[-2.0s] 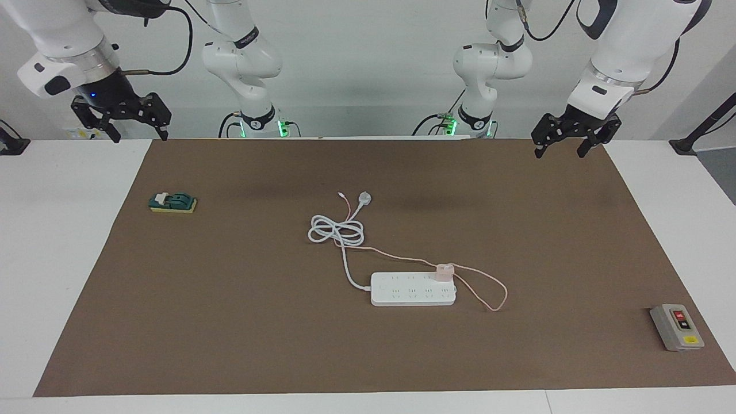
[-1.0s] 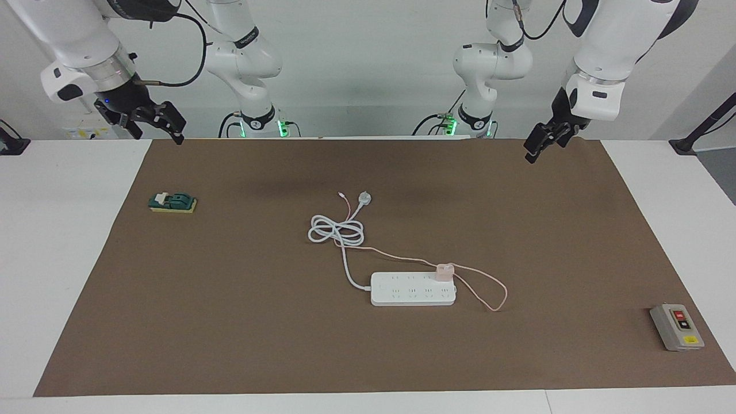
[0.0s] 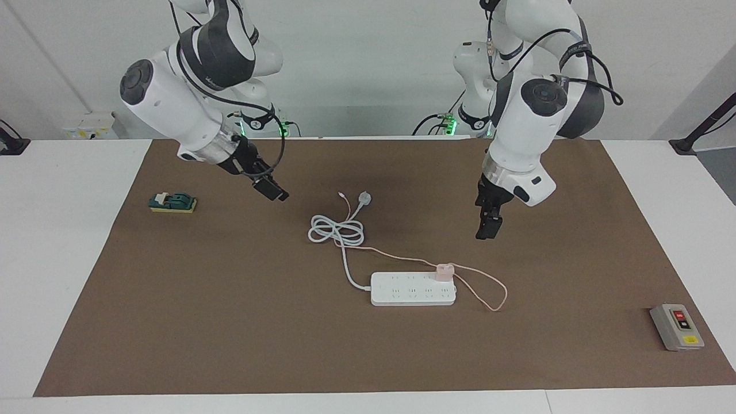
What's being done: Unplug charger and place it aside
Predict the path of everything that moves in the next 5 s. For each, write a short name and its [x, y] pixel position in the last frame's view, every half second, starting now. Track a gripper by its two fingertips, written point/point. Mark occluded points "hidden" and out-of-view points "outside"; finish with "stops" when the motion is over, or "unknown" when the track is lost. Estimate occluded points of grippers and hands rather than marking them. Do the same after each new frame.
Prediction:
robot's left gripper: [477, 244]/[474, 213] [451, 272]/[447, 241] [452, 281]/[447, 250] [449, 289]/[445, 259] [451, 293]/[447, 262] [451, 293]/[447, 263] [451, 293]/[447, 263] [451, 292]/[447, 264] [448, 289]/[445, 268] [445, 282]/[444, 272] [445, 281]/[445, 271]
robot's right gripper: [289, 182]/[300, 207] [342, 218]/[344, 248] [370, 238]/[370, 270] [382, 254]/[383, 286] [382, 264]/[385, 295] [384, 270]/[386, 301] [387, 275]/[389, 305] stops

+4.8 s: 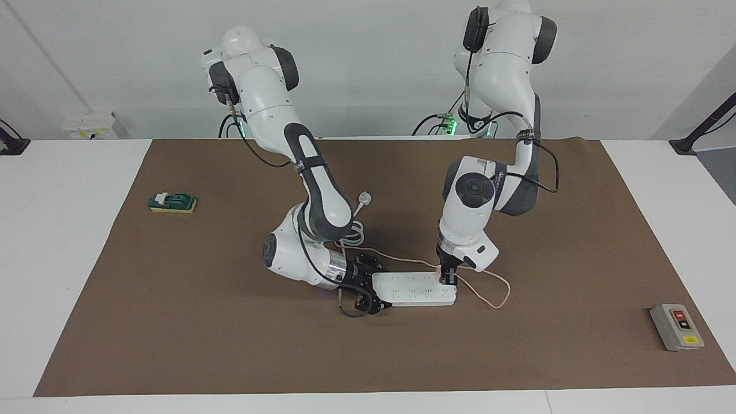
pink charger: [445, 273] [445, 273] [445, 273] [445, 273] [446, 271] [453, 260] [465, 242] [487, 231] [525, 216] [548, 197] [547, 199]
robot's left gripper: [445, 282]/[444, 272] [445, 281]/[445, 270] [445, 281]/[445, 270] [445, 281]/[445, 270] [445, 281]/[445, 271] [463, 253]/[463, 242] [461, 250]/[463, 240] [480, 236]/[487, 229] [519, 217]/[528, 213] [549, 196]/[556, 196] [521, 186]/[527, 189]

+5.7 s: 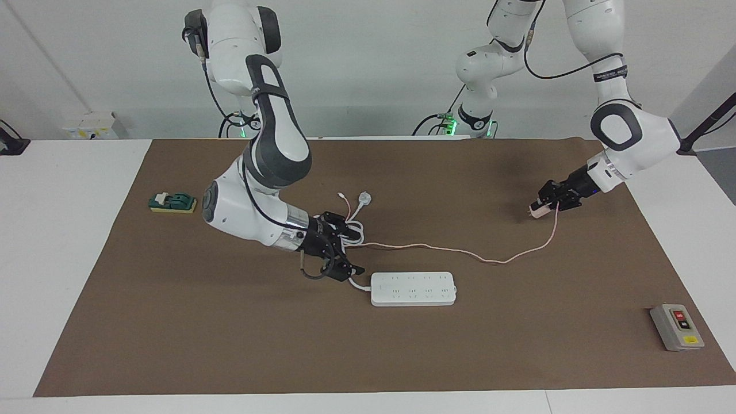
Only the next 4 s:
robot's left gripper: [534, 211]/[540, 214] [534, 216]/[548, 225] [584, 199]/[610, 206] [585, 168]/[617, 166] [581, 166]/[615, 158] [578, 147]/[614, 142] [568, 148]/[606, 144] stops
robot's right gripper: [355, 236]/[359, 268] [327, 213]/[334, 244] [286, 193]/[297, 219] [214, 180]/[243, 192] [152, 164]/[196, 163] [120, 122]/[165, 119] [124, 129]/[170, 128] stops

